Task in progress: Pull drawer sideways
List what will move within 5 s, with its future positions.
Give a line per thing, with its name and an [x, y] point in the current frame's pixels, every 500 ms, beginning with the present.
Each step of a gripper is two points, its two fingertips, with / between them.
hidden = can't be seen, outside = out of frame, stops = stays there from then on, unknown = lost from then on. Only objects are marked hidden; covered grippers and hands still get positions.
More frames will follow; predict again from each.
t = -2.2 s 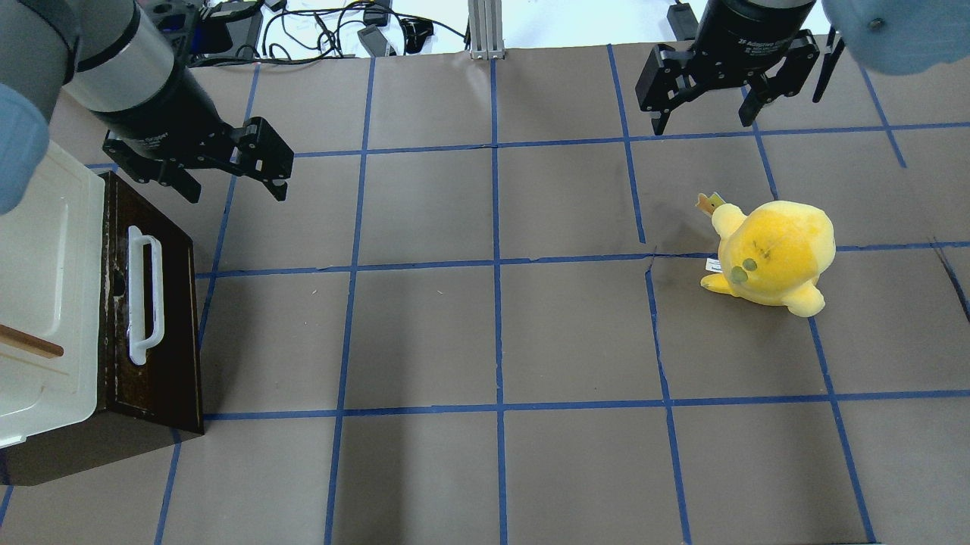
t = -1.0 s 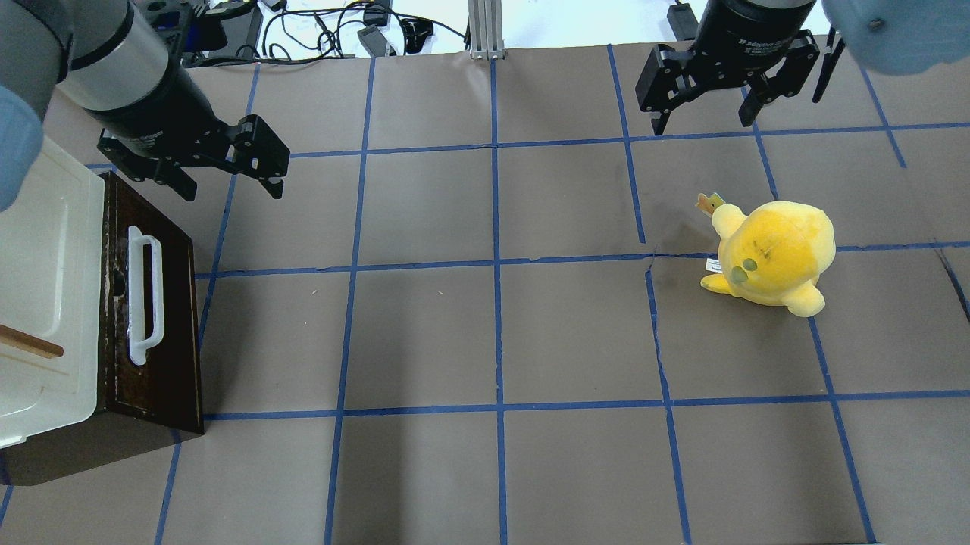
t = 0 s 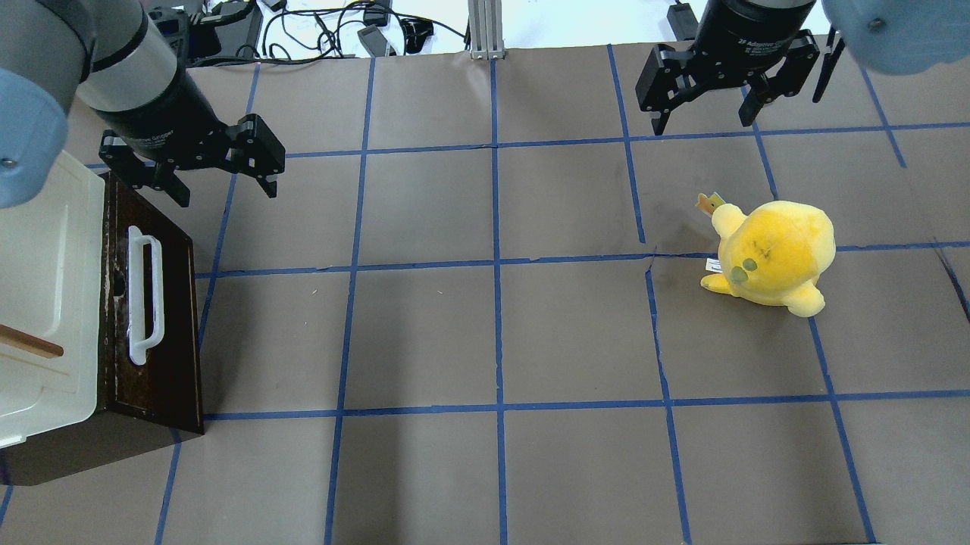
left gripper: [185, 204]/[273, 195] [179, 219]/[263, 215] [174, 234]/[254, 235] [168, 249]/[244, 255] [161, 253]/[227, 260] [158, 257]/[222, 267] [154, 266]/[215, 276] [148, 272]/[203, 280] [145, 275]/[195, 282] stops

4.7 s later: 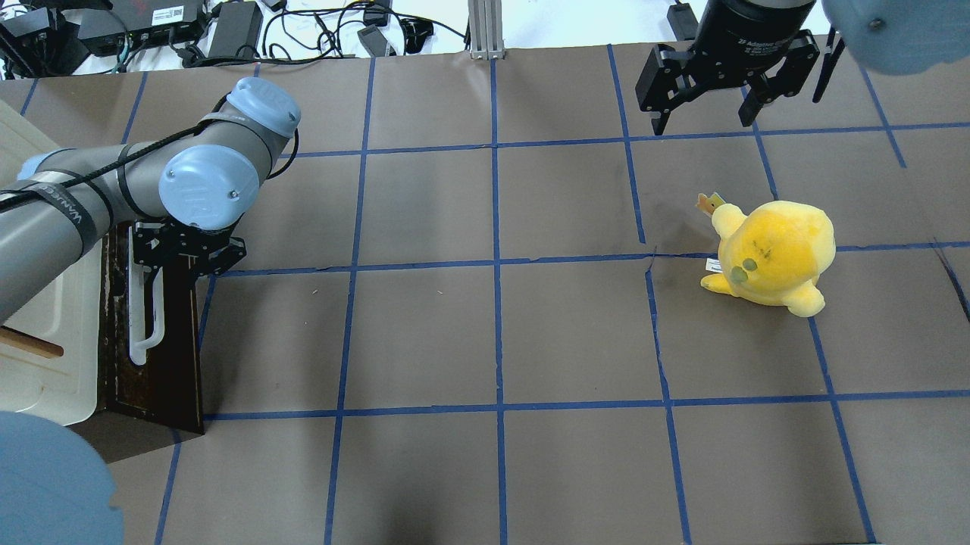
left gripper: [149, 279]/[191, 283] [150, 280]/[189, 283] [150, 280]/[189, 283] [147, 279]/[186, 282] [144, 280]/[183, 283] [142, 282]/[179, 284] [143, 284]/[172, 285] [145, 285]/[163, 285] [149, 285]/[165, 285] [157, 282]/[174, 282] [165, 280]/[182, 280]

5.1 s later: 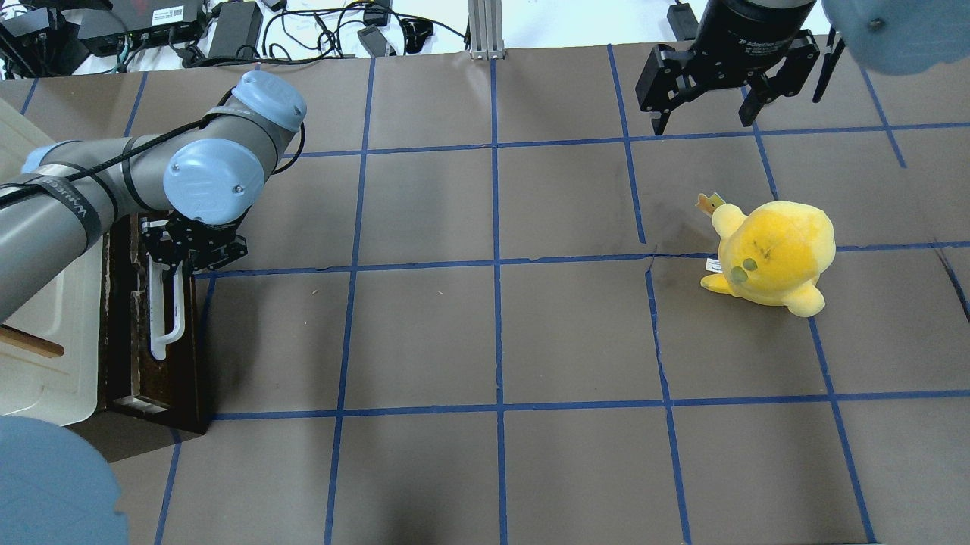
wooden drawer with white handle: [109, 300] [118, 298] [126, 297] [134, 295] [142, 294] [148, 294] [152, 294] [157, 293] [165, 292] stops
left gripper: [167, 280]/[183, 280] [176, 277]/[193, 277] [186, 275]/[202, 275] [195, 273]/[212, 273] [204, 270]/[222, 270] [210, 269]/[228, 269] [215, 268]/[233, 268] [221, 267]/[239, 267] [231, 265]/[249, 265] [237, 263]/[257, 264] [234, 258]/[272, 262]

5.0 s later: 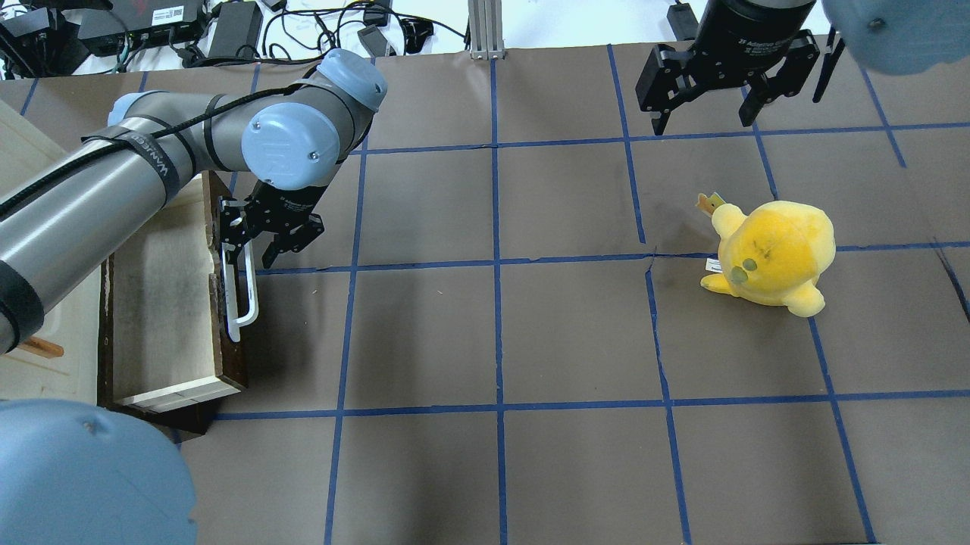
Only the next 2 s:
left gripper: [232, 262]/[267, 266] [256, 220]/[323, 217] [251, 197]/[332, 193] [227, 185]/[312, 185] [204, 173]/[292, 176]

